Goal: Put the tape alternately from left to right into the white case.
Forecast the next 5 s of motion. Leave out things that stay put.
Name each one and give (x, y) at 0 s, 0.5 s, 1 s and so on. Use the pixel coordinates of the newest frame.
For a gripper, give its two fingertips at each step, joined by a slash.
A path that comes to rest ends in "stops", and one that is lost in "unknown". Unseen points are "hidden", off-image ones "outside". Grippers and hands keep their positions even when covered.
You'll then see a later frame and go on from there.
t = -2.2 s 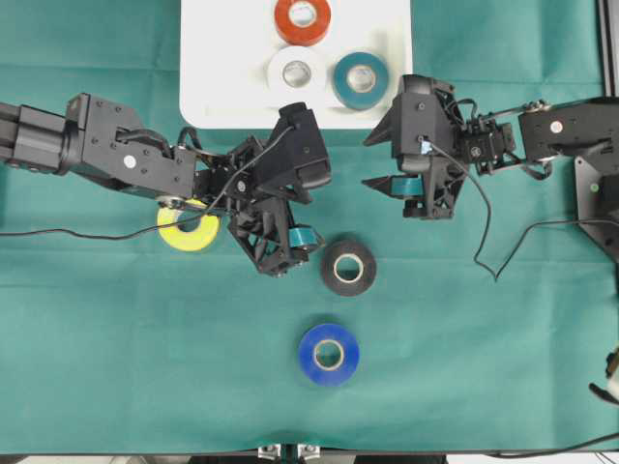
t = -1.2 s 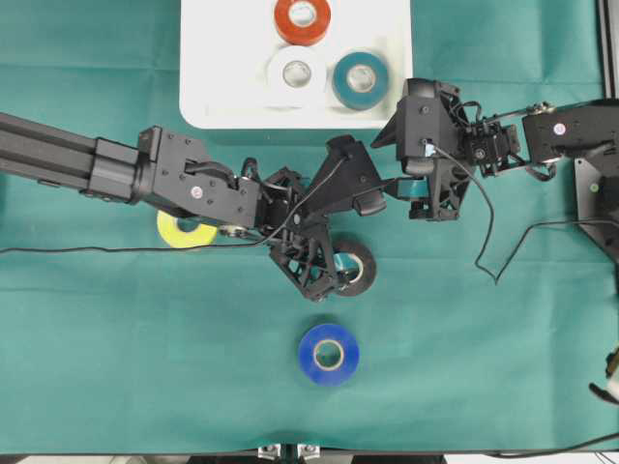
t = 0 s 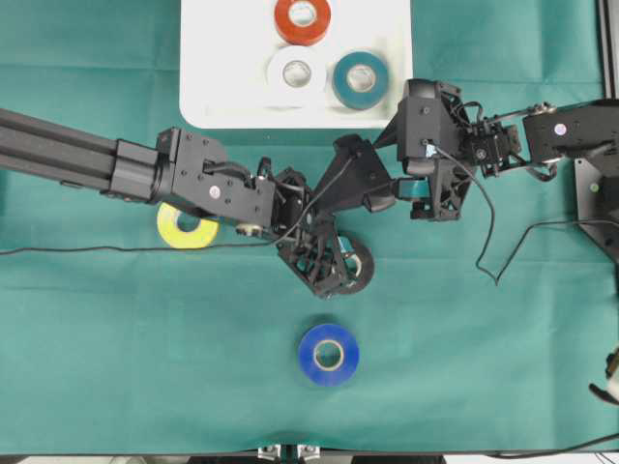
black tape roll: (346, 266) (345, 266) (325, 270) (313, 222) (277, 156) (242, 111) (228, 74) (227, 67) (231, 71) stops
robot's left gripper: (340, 247)/(342, 252) (340, 251)/(342, 255) (322, 257)/(324, 261) (312, 202)/(313, 206) (277, 135)/(279, 139) (237, 88)/(239, 91) (223, 43)/(225, 46) (222, 43)/(224, 47) (211, 29)/(239, 85) (210, 33)/(236, 91) (206, 78)/(223, 141)

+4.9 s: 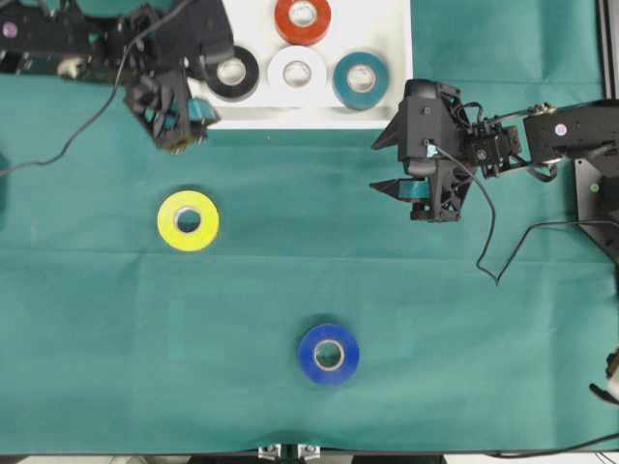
robot's left gripper: (207, 69)/(225, 131) (200, 124)/(207, 190) (196, 159)/(196, 226) stops
robot's right gripper: (374, 189)/(378, 144) (374, 189)/(378, 144) (374, 189)/(378, 144) (373, 191)/(377, 146) (374, 231)/(374, 185) (372, 276)/(365, 228) (360, 324)/(349, 276) (342, 359)/(329, 311) (327, 354)/(317, 307) (321, 351)/(313, 311) (319, 343)/(315, 324)

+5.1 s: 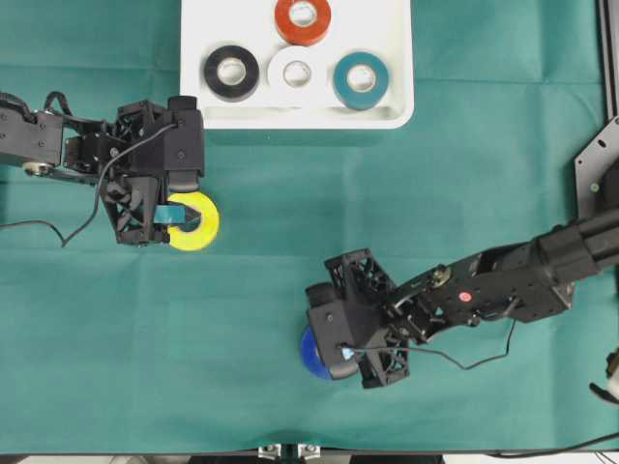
blue tape roll: (329, 349) (335, 328) (336, 263) (338, 177) (345, 98) (352, 50) (361, 27) (363, 18) (360, 19) stops
robot's right gripper: (320, 342)/(316, 323) (328, 319)/(325, 298) (329, 258)/(328, 237) (337, 165)/(341, 145) (342, 84)/(348, 66) (357, 25)/(366, 8) (369, 4)/outside (369, 0)/outside (355, 16)/outside (357, 19)/outside (350, 80)/(370, 27)

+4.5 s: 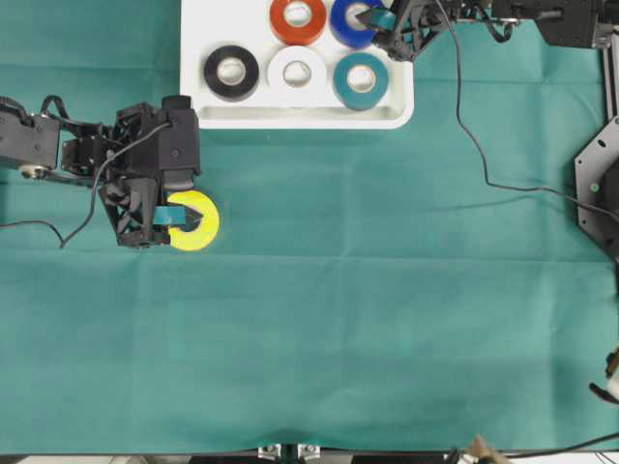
yellow tape roll: (188, 220) (188, 220) (188, 220) (188, 220) (188, 220) (188, 220) (188, 220) (187, 223) (187, 222) (189, 222) (198, 229)
robot's left gripper: (202, 162)/(202, 228) (202, 162)/(202, 228) (202, 162)/(202, 228) (202, 162)/(203, 228) (200, 181)/(200, 247) (188, 172)/(192, 235) (187, 173)/(193, 234) (188, 173)/(194, 232) (192, 200)/(192, 204) (195, 201)/(195, 205) (203, 206)/(203, 211)
robot's right gripper: (357, 19)/outside (350, 80)/(370, 26) (358, 172)/(362, 113) (366, 197)/(366, 138) (366, 197)/(366, 139) (364, 200)/(364, 141) stops

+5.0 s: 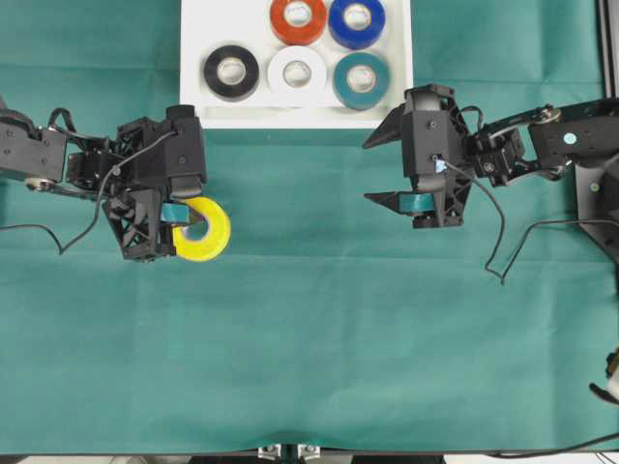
yellow tape roll: (198, 229) (215, 178) (220, 106) (229, 48) (235, 17) stops
robot's left gripper: (203, 206)/(204, 211) (220, 159)/(221, 164) (221, 80)/(223, 85) (227, 21)/(229, 25) outside outside outside/(249, 22) outside/(246, 24) (211, 6)/(239, 68) (236, 82)/(248, 150) (242, 132)/(243, 203)

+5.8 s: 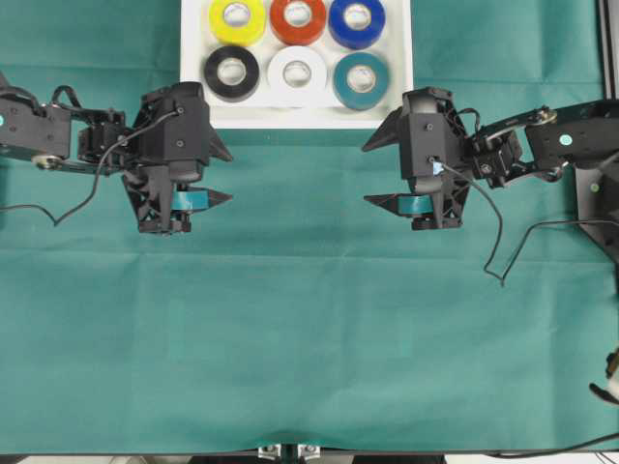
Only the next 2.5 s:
robot's left gripper: (234, 144)/(232, 214) (221, 141)/(219, 212) (202, 138)/(199, 211) (183, 133)/(180, 207) (162, 128)/(160, 203) (137, 126)/(134, 202)
robot's right gripper: (369, 203)/(368, 146) (375, 201)/(375, 143) (407, 199)/(406, 138) (430, 198)/(429, 137) (453, 197)/(451, 134) (478, 195)/(477, 132)

